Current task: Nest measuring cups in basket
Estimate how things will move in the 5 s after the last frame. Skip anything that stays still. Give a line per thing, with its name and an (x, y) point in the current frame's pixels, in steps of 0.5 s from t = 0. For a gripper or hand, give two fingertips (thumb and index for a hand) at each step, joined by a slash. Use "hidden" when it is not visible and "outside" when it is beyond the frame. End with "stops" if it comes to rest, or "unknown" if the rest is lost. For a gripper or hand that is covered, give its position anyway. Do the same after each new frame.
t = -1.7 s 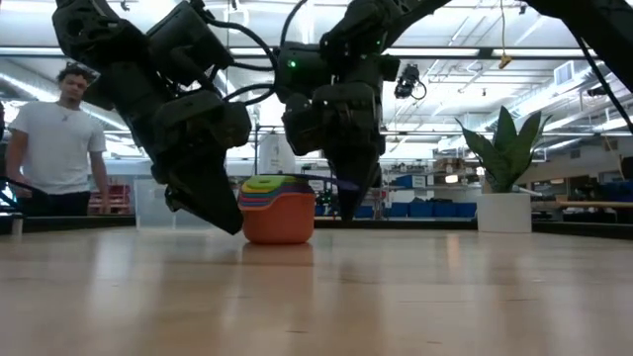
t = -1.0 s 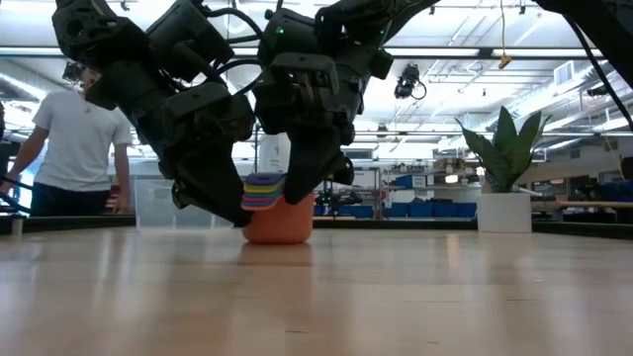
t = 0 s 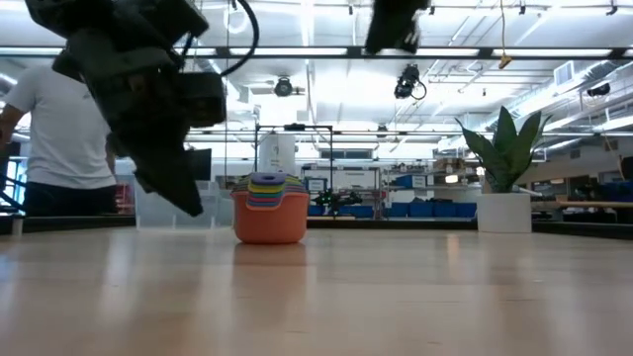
hand on the left: outside outside (57, 186)/(50, 194) (57, 178)/(48, 187) (86, 157)/(84, 166) (100, 151)/(103, 161) stops
hand on the right: (118, 189)/(122, 197) (149, 186)/(153, 194) (166, 181)/(171, 190) (159, 176)/(162, 186) (148, 171)/(153, 181) (149, 163)/(153, 176) stops
robot's left gripper: (198, 215)/(196, 204) (192, 189)/(193, 169) (227, 115)/(238, 97) (231, 64)/(251, 50) (231, 102)/(255, 93) (266, 95)/(289, 82) (268, 101)/(294, 87) (275, 99)/(301, 85) (282, 106)/(307, 93) (253, 104)/(283, 96) (248, 109)/(281, 101)
robot's right gripper: (367, 57)/(367, 57) outside (513, 16)/(513, 16) outside outside outside outside stops

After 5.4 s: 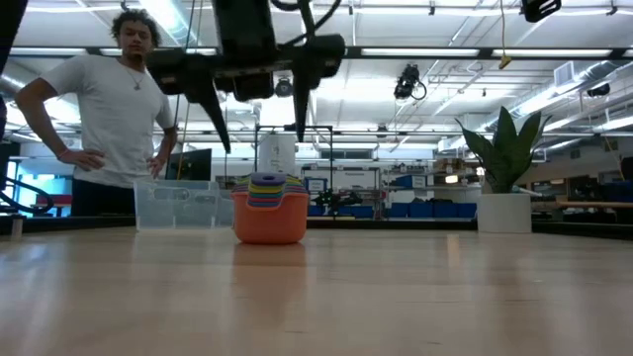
orange measuring cup with nested colorful cups: (270, 211) (270, 211) (270, 211) (272, 211) (273, 211) (271, 210) (271, 210) (279, 209) (286, 209) stops
small purple measuring cup: (269, 182) (269, 182) (269, 182) (271, 182) (273, 182) (269, 181) (269, 181) (279, 179) stops
robot's left gripper: (232, 150)/(301, 139) (235, 182)/(309, 173) (235, 204)/(309, 197) (240, 211)/(313, 204) (255, 209)/(297, 206) (254, 209)/(294, 206) (254, 209)/(295, 205) (269, 207)/(310, 201) stops

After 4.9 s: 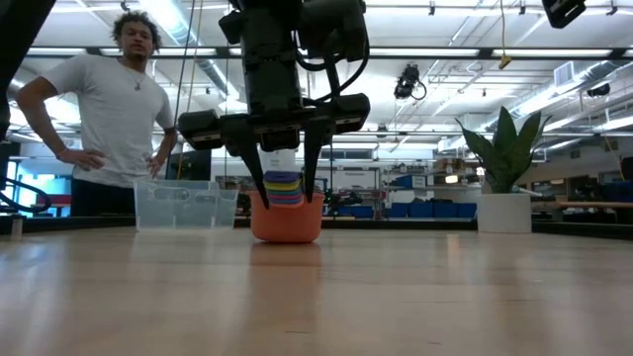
orange measuring cup with nested colorful cups: (286, 209) (282, 209) (281, 209) (279, 204) (276, 197) (274, 190) stops
small purple measuring cup: (283, 179) (279, 180) (278, 179) (276, 174) (272, 167) (268, 159) stops
robot's left gripper: (269, 207)/(310, 201) (266, 207)/(302, 202) (265, 206)/(301, 201) (267, 206)/(301, 202) (266, 205)/(298, 200) (265, 188)/(295, 183) (255, 178)/(285, 174) (254, 178)/(284, 174) (250, 180)/(279, 176) (252, 181)/(281, 177) (255, 182)/(283, 178)

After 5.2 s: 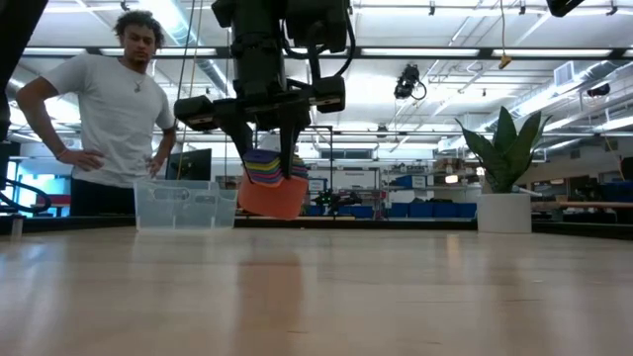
orange measuring cup with nested colorful cups: (273, 187) (265, 170) (250, 152) (241, 144) (229, 142) (215, 144) (203, 157) (193, 182) (189, 206) (199, 206) (210, 207)
small purple measuring cup: (266, 159) (258, 144) (243, 127) (234, 121) (224, 123) (210, 126) (198, 141) (188, 167) (182, 193) (193, 193) (204, 194)
robot's left gripper: (257, 182)/(284, 178) (249, 162)/(274, 159) (235, 144)/(259, 141) (224, 140)/(245, 138) (216, 137)/(235, 136) (199, 141)/(216, 141) (186, 155)/(204, 156) (182, 187)/(199, 187) (172, 212)/(190, 211) (185, 212)/(206, 210) (190, 207)/(211, 203)

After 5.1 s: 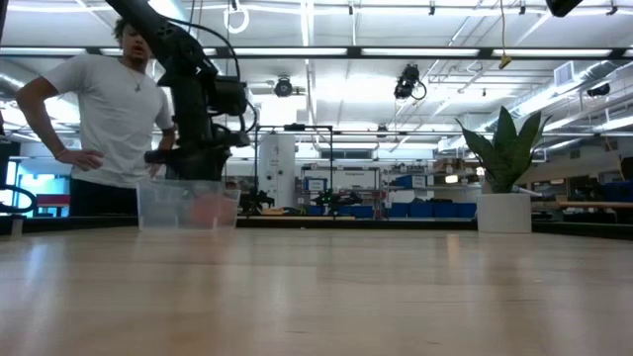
robot's left gripper: (196, 200)/(215, 196) (195, 196)/(214, 193) (200, 187)/(219, 182) (244, 141)/(260, 129) (261, 182)/(279, 175) (230, 207)/(249, 206) (212, 207)/(230, 207) (243, 195)/(260, 193) (246, 186)/(261, 184) (231, 193)/(245, 192) (218, 194)/(234, 194)

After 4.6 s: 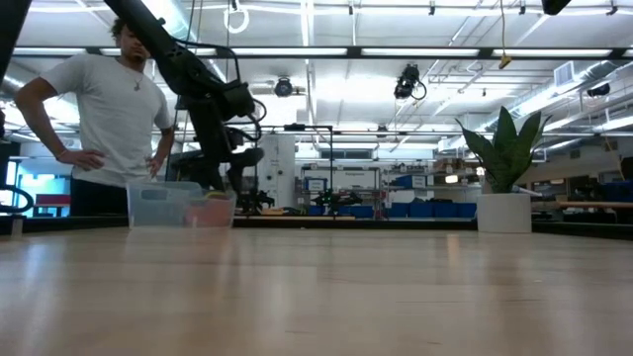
orange measuring cup with nested colorful cups: (208, 210) (201, 210) (200, 210) (196, 210) (188, 210) stops
small purple measuring cup: (204, 195) (197, 195) (196, 195) (192, 195) (184, 195) stops
clear plastic basket: (180, 206) (174, 206) (173, 206) (169, 206) (161, 206) stops
robot's left gripper: (225, 194)/(240, 194) (219, 192)/(234, 192) (243, 182)/(257, 181) (222, 202)/(237, 202) (207, 204)/(222, 206) (241, 160)/(253, 153) (250, 50)/(253, 25) (217, 36)/(217, 28) (138, 1)/outside (105, 5)/(104, 4) (132, 24)/(131, 23)

